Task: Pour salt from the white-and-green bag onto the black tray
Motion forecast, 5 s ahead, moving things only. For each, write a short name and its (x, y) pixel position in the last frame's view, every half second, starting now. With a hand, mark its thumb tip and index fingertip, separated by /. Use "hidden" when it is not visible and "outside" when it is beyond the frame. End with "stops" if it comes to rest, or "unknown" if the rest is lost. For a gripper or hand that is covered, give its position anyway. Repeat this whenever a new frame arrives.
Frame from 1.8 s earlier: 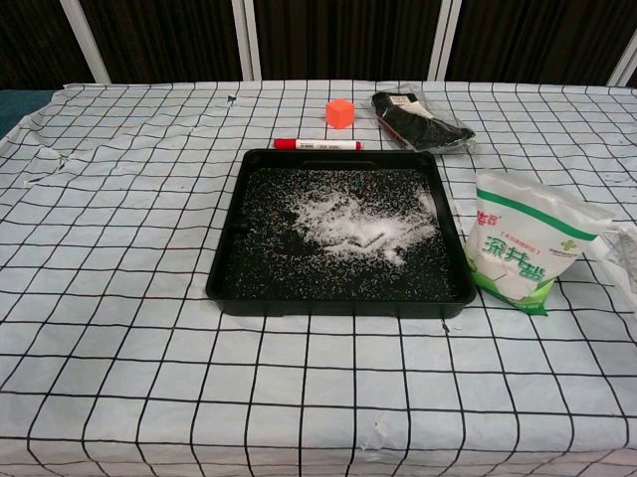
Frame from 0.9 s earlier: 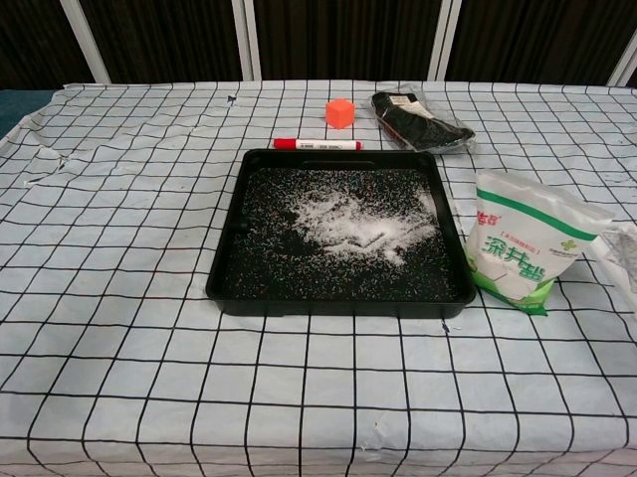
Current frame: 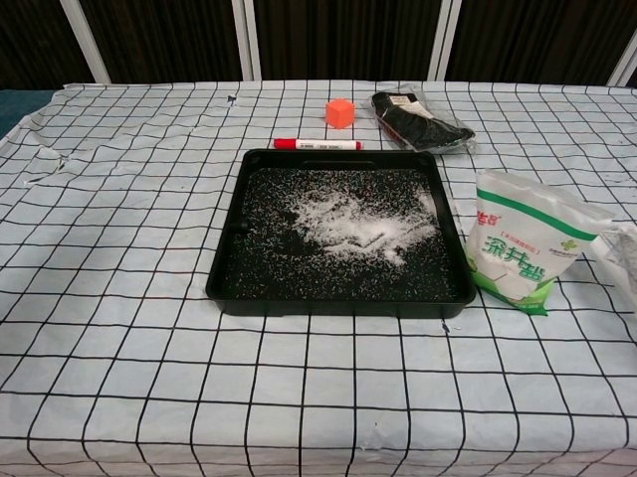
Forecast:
white-and-green salt bag: (530, 240) (530, 240) (530, 240) (530, 238) (526, 234) (531, 217) (555, 184) (572, 139) (546, 123) (521, 146) (513, 161)
five-fingered robot hand: outside (569, 319)/(567, 224) (523, 296)/(532, 217) (498, 290)/(516, 225) (483, 273)/(508, 227) (482, 250)/(511, 213) (510, 221)/(535, 181) (545, 189)/(555, 145) (535, 173)/(530, 134) (521, 189)/(505, 154) (520, 199)/(500, 166)

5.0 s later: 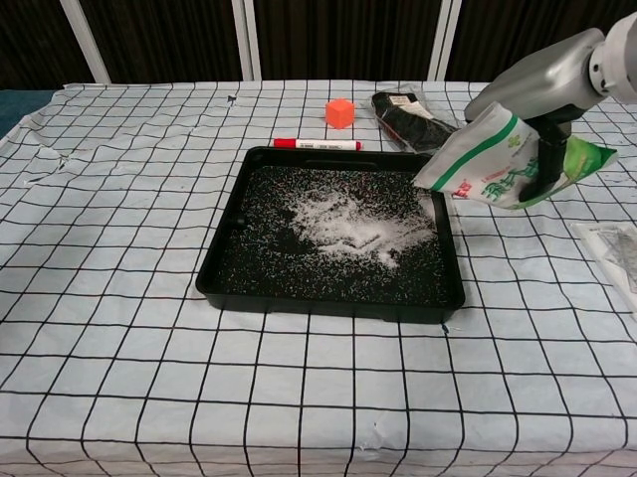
white-and-green salt bag: (513, 161) (515, 161) (506, 160) (493, 161) (468, 163) (440, 157) (467, 142) (516, 142) (530, 169) (504, 193) (492, 209)
five-fingered robot hand: (520, 199)/(500, 166) (525, 193)/(501, 163) (518, 188)/(492, 162) (507, 185)/(479, 162) (480, 193)/(456, 164) (444, 200)/(432, 160) (453, 191)/(455, 148) (488, 185)/(501, 144) (496, 202)/(515, 163) (473, 222)/(494, 183) (459, 237)/(483, 196)

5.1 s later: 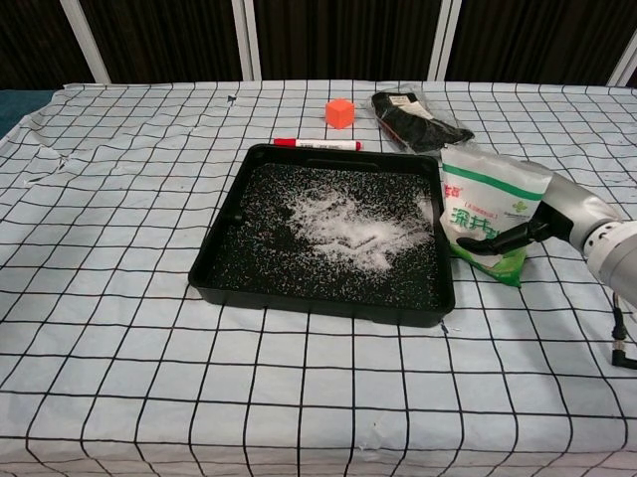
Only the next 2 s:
five-fingered robot hand: (457, 241)/(481, 199) (464, 241)/(487, 174) (545, 247)/(542, 173) (594, 251)/(575, 172) outside

